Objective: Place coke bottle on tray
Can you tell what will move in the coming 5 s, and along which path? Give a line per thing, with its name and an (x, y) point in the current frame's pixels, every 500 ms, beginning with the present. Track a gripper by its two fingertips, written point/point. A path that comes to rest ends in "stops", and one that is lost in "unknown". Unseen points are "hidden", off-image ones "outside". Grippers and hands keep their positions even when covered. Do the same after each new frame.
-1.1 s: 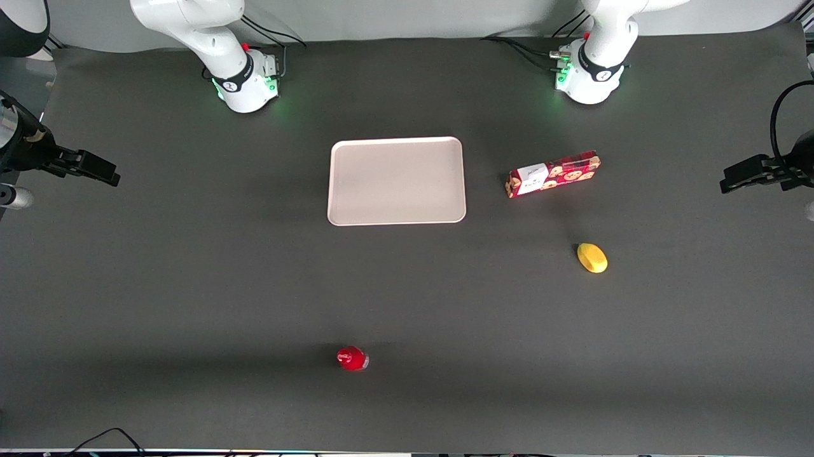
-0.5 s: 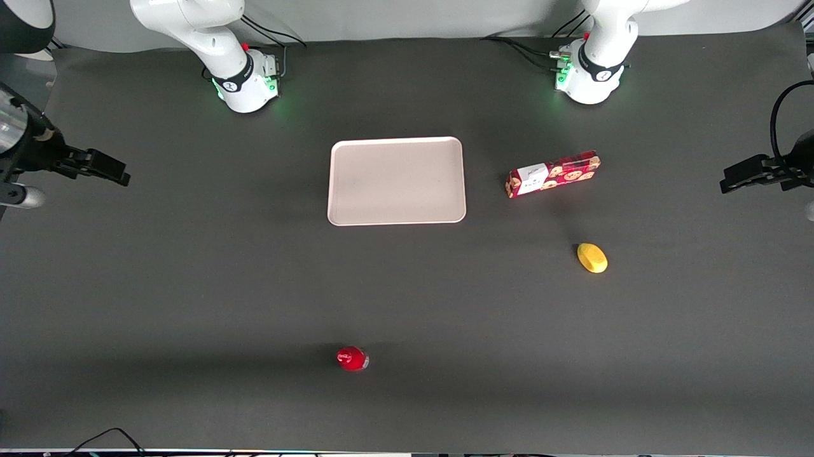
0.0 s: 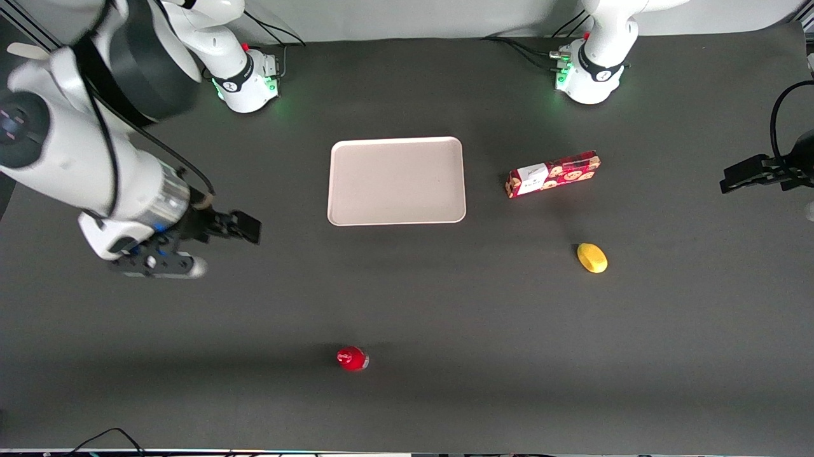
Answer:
red coke bottle: (352, 359) (352, 359) (352, 359) (352, 359) (352, 359) (352, 359) (352, 359) (352, 359) (353, 360) (353, 355) (340, 334)
gripper: (209, 237)/(256, 238) (270, 300)/(314, 304) (301, 335)/(341, 341) (305, 355)/(344, 361) (330, 354)/(368, 358) (320, 360)/(355, 365) (323, 361)/(354, 365) (331, 361)/(355, 364) (340, 360)/(358, 362) (341, 361)/(355, 362) (327, 337)/(342, 339)

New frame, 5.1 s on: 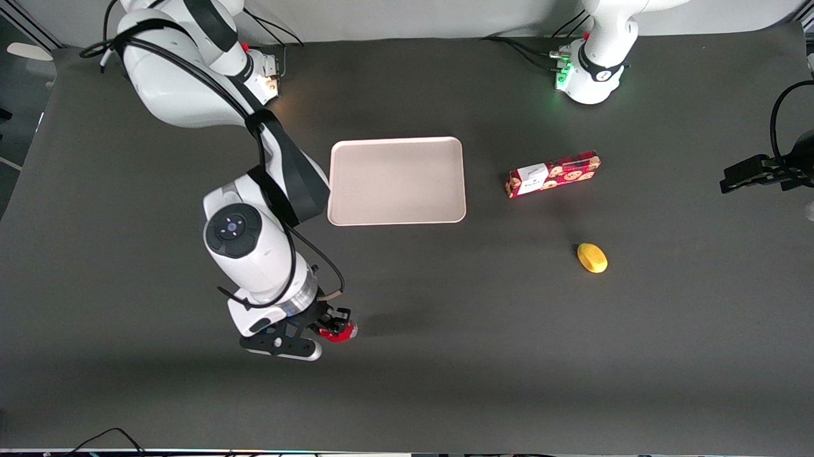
red coke bottle: (337, 330) (307, 285) (271, 231) (258, 193) (263, 163) (318, 158) (331, 164) (345, 169) stops
gripper: (322, 331)/(337, 333) (290, 283)/(306, 286) (252, 216)/(270, 217) (198, 169)/(214, 170) (240, 139)/(255, 138) (306, 137)/(319, 137) (329, 146)/(341, 147) (331, 151)/(343, 152) (321, 150)/(353, 152) (261, 150)/(303, 154) (118, 160)/(163, 166)

